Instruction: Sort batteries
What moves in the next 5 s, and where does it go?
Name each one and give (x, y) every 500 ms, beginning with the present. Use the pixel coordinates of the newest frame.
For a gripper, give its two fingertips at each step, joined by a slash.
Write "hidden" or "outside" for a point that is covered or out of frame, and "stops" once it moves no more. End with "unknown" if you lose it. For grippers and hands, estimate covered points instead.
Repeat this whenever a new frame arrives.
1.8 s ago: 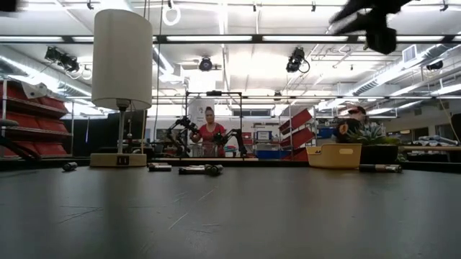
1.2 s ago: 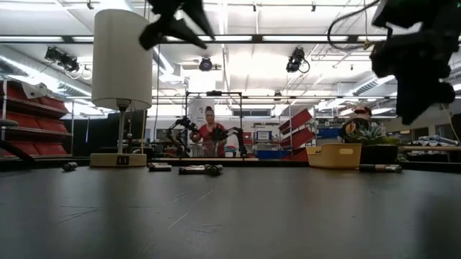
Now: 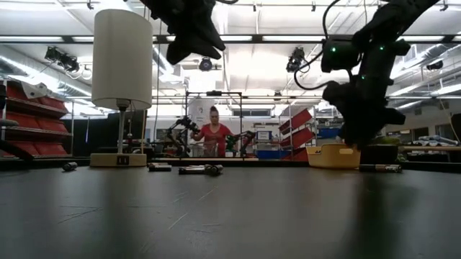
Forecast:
black battery: (372, 168) (372, 168) (372, 168) (372, 168) (371, 168) (360, 168) (335, 168) stops
right gripper: (359, 150)/(347, 146) (361, 158)/(352, 153) (364, 166)/(357, 160) (365, 173)/(361, 166) (365, 173)/(362, 168) (349, 163)/(347, 158) (314, 125)/(312, 121) (325, 138)/(321, 133) (336, 152)/(330, 146) (335, 160)/(329, 155) (330, 168)/(325, 163)

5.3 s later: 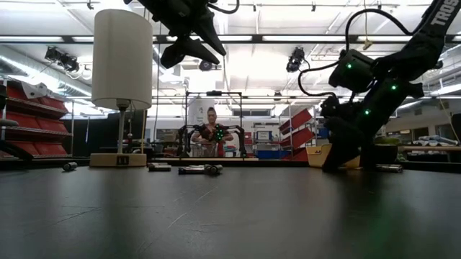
black battery: (335, 168) (308, 122) (331, 119) hidden hidden hidden hidden hidden hidden hidden hidden
silver battery: (389, 168) (389, 168) (389, 168) (389, 168) (389, 168) (389, 168) (389, 168) (389, 168) (389, 168) (388, 168) (376, 162)
right gripper: (327, 172)/(323, 168) (301, 125)/(298, 121) (328, 127)/(325, 124) (335, 149)/(330, 147) (336, 149)/(329, 145) (365, 147)/(356, 142) (394, 144)/(384, 139) (398, 156)/(386, 150) (392, 167)/(380, 162) (387, 171)/(384, 166) (374, 167)/(375, 162)

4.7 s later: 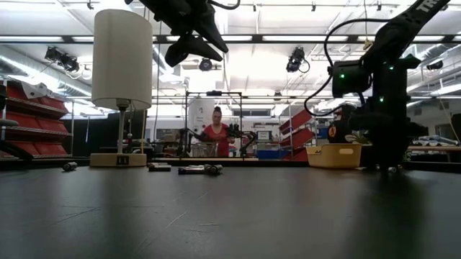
silver battery: (387, 168) (369, 159) (352, 149) (338, 141) hidden hidden hidden hidden hidden hidden hidden
left gripper: (223, 60)/(228, 52) (224, 59)/(229, 51) (225, 58)/(230, 49) (225, 57)/(230, 49) (237, 38)/(241, 28) (253, 20)/(257, 8) (262, 17)/(263, 2) (267, 14)/(264, 0) (266, 11)/(264, 0) (271, 12)/(268, 0) (274, 5)/(270, 0)
right gripper: (384, 173)/(387, 168) (368, 162)/(368, 158) (352, 152)/(348, 149) (323, 125)/(320, 121) (280, 51)/(281, 43) (270, 14)/(272, 7) (268, 4)/(271, 0) stops

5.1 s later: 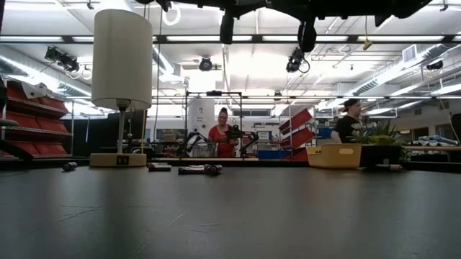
left gripper: (274, 3)/(271, 0) (260, 15)/(262, 8) outside outside outside outside outside outside outside outside (197, 62)/(202, 53)
right gripper: (264, 5)/(267, 0) (270, 14)/(271, 11) (279, 49)/(277, 39) (284, 75)/(281, 60) (283, 75)/(280, 59) (282, 73)/(279, 57) (281, 70)/(278, 55) (280, 68)/(277, 52) (279, 65)/(276, 50) (286, 66)/(284, 52) (327, 83)/(323, 74)

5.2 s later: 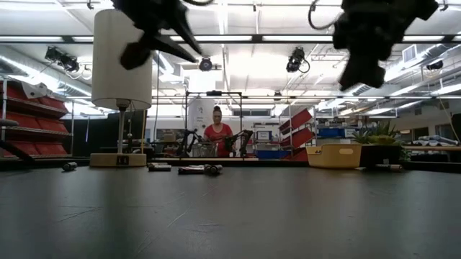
black and copper battery: (389, 168) (389, 168) (389, 168) (389, 168) (377, 165) (354, 162) (339, 164) (324, 167) (315, 167) (316, 162) (318, 154)
left gripper: (197, 62)/(202, 53) (228, 52)/(231, 43) (230, 40)/(233, 30) (231, 40)/(234, 29) (231, 40)/(234, 30) (232, 45)/(235, 34) (233, 54)/(237, 41) (234, 63)/(240, 48) (234, 69)/(241, 53) stops
right gripper: (344, 90)/(339, 82) (392, 147)/(379, 139) (392, 165)/(377, 159) (384, 171)/(375, 166) (373, 169)/(370, 164) (351, 163)/(347, 158) (338, 162)/(334, 157) (326, 160)/(320, 155) (317, 160)/(311, 155) (312, 162)/(308, 157) (311, 158)/(307, 153)

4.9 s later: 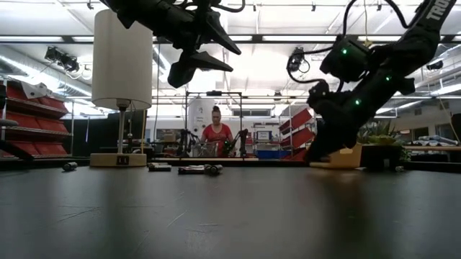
black and copper battery: (317, 158) (323, 137) (330, 116) hidden hidden hidden hidden hidden hidden hidden hidden
left gripper: (233, 70)/(241, 54) (233, 69)/(241, 53) (234, 68)/(242, 53) (235, 68)/(243, 52) (234, 68)/(242, 52) (232, 71)/(240, 56) (211, 93)/(217, 82) (173, 132)/(179, 126) (184, 146)/(190, 139) (194, 166)/(199, 161) (197, 173)/(204, 170)
right gripper: (309, 163)/(305, 158) (317, 142)/(313, 137) (325, 121)/(321, 116) (327, 141)/(323, 138) (331, 151)/(321, 148) (328, 126)/(317, 121) (308, 71)/(305, 59) (296, 66)/(292, 54) (294, 58)/(292, 46) (293, 54)/(292, 41) (295, 50)/(293, 36)

